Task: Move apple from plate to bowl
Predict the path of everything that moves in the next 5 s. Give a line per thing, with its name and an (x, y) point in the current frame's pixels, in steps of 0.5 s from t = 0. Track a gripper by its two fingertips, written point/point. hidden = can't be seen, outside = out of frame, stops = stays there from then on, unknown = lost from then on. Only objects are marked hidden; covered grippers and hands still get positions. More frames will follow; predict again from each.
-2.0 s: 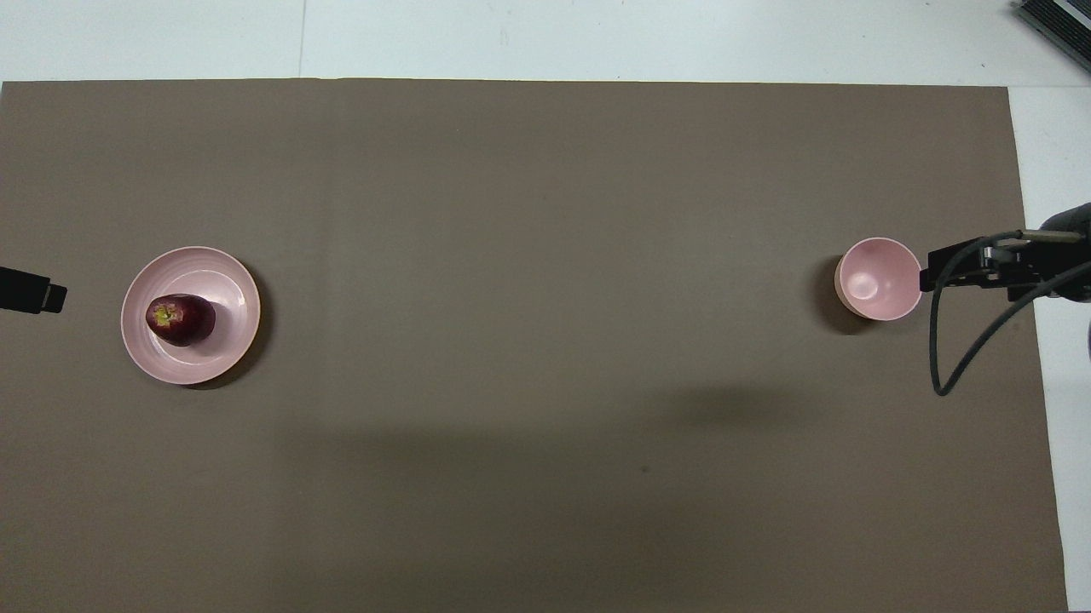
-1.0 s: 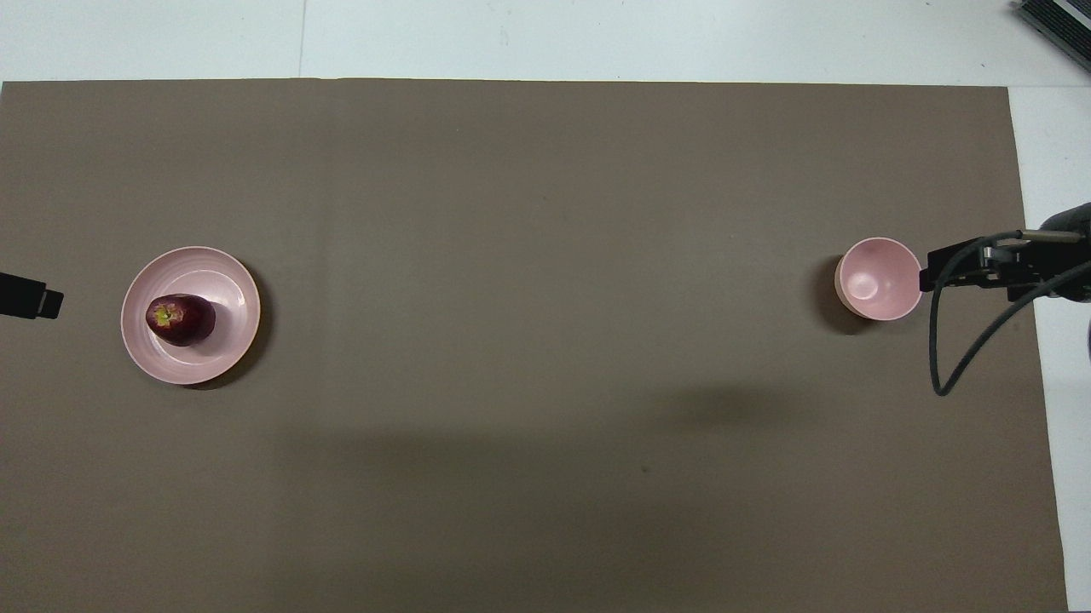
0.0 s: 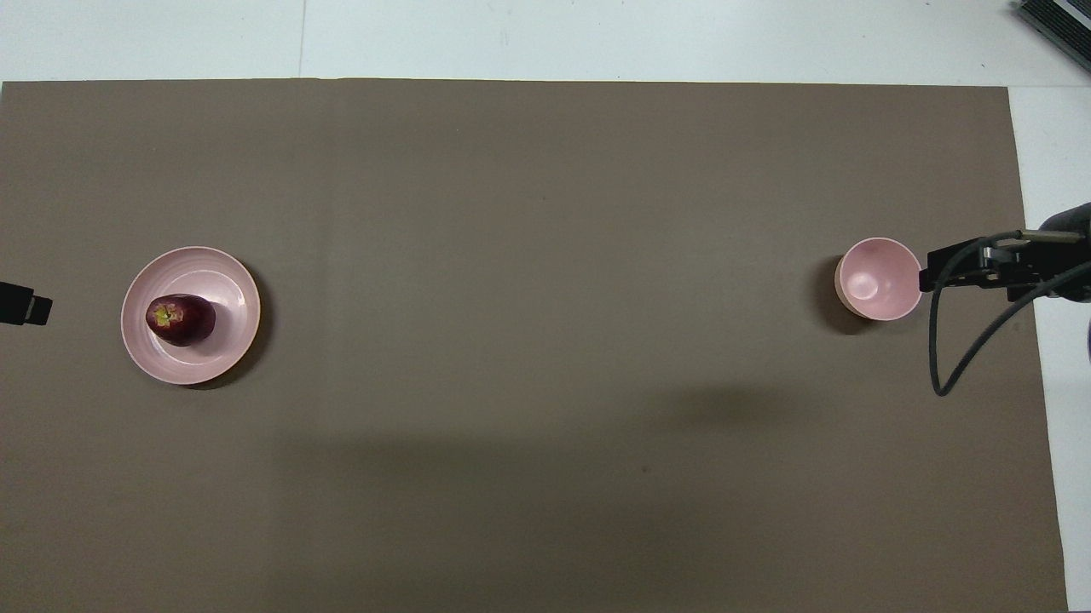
robot's left gripper: (35, 310)/outside (41, 303)/outside (31, 301)/outside (42, 298)/outside (80, 294)/outside (111, 309)/(35, 292) (146, 319)/(76, 302) (163, 326)/(95, 309) (184, 328)/(119, 312) (205, 318)/(143, 302) (203, 313)/(155, 300)
robot's right gripper: (1009, 291)/(925, 281) (1009, 291)/(925, 281) (1012, 291)/(929, 281) (1014, 291)/(931, 281) (962, 311)/(890, 277) (903, 342)/(846, 286) (831, 355)/(787, 291) (768, 363)/(732, 291) (694, 372)/(661, 293) (629, 380)/(603, 298) (628, 379)/(602, 296)

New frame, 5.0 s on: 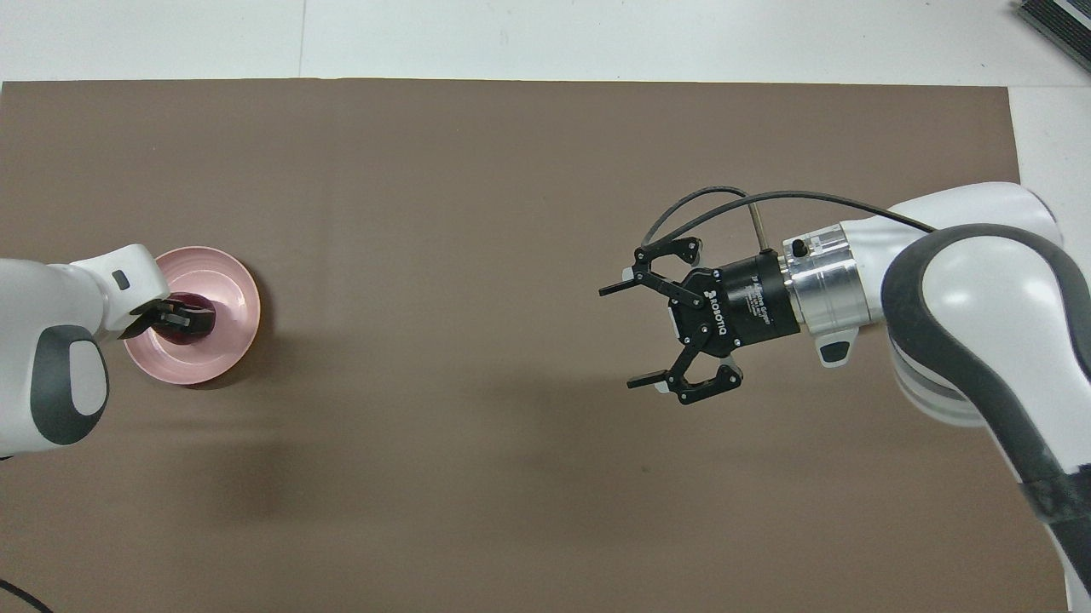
dark red apple: (181, 318) (181, 306) (245, 288) (358, 293) (458, 304) (507, 311) (520, 313) (520, 313) (526, 317) stops
robot's left gripper: (203, 313)/(155, 300) (202, 302)/(153, 288) (266, 280)/(219, 269) (383, 280)/(341, 281) (476, 285)/(436, 293) (533, 291)/(494, 302) (537, 292)/(498, 303) (537, 291)/(497, 303) (545, 296)/(505, 309) stops
robot's right gripper: (628, 379)/(602, 296) (630, 367)/(608, 284) (607, 360)/(589, 277) (605, 361)/(587, 279) (602, 358)/(587, 277) (589, 357)/(577, 280) (571, 355)/(562, 280) (549, 358)/(541, 281) (513, 356)/(511, 283) (511, 349)/(509, 286) (511, 347)/(510, 284)

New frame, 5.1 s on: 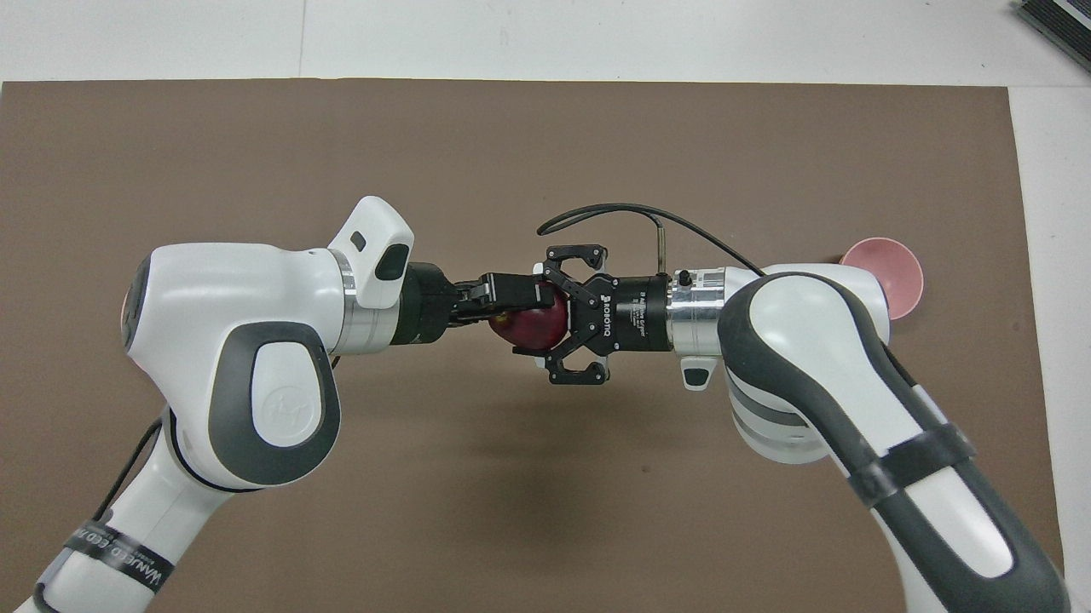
dark red apple: (530, 315) (560, 308) (611, 299) (711, 281) (810, 266) (885, 261) (910, 257) (899, 268) (883, 280) stops
robot's left gripper: (547, 293)/(507, 306) (533, 294)/(476, 301) (453, 286)/(390, 281) (326, 261)/(249, 246) (233, 249)/(141, 232) (182, 248)/(89, 230) (103, 252)/(7, 239) (62, 281)/outside (83, 285)/outside (63, 289)/outside (52, 291)/outside
robot's right gripper: (512, 346)/(511, 283) (550, 339)/(544, 279) (606, 325)/(587, 270) (694, 303)/(661, 260) (825, 268)/(781, 244) (907, 263)/(853, 256) (935, 257)/(879, 256) (916, 269)/(864, 268) (898, 278)/(849, 277) (925, 251)/(860, 251) (946, 233)/(875, 234)

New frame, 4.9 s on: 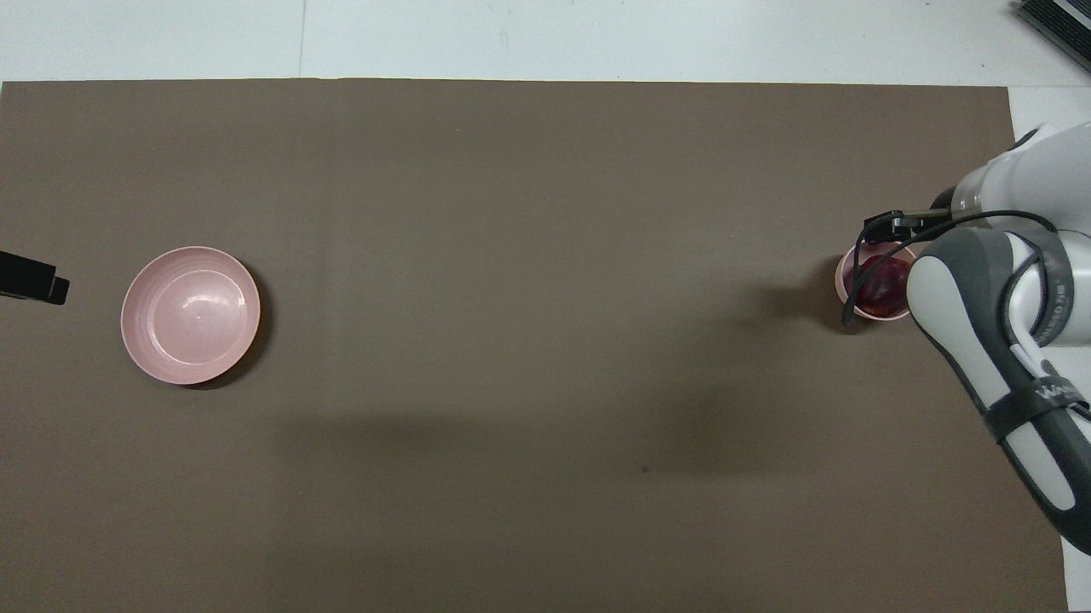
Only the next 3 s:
robot's right gripper: (943, 235)/(873, 235) (946, 224)/(870, 222) (956, 229)/(879, 225) (1009, 260)/(921, 255) (1015, 282)/(926, 275) stops

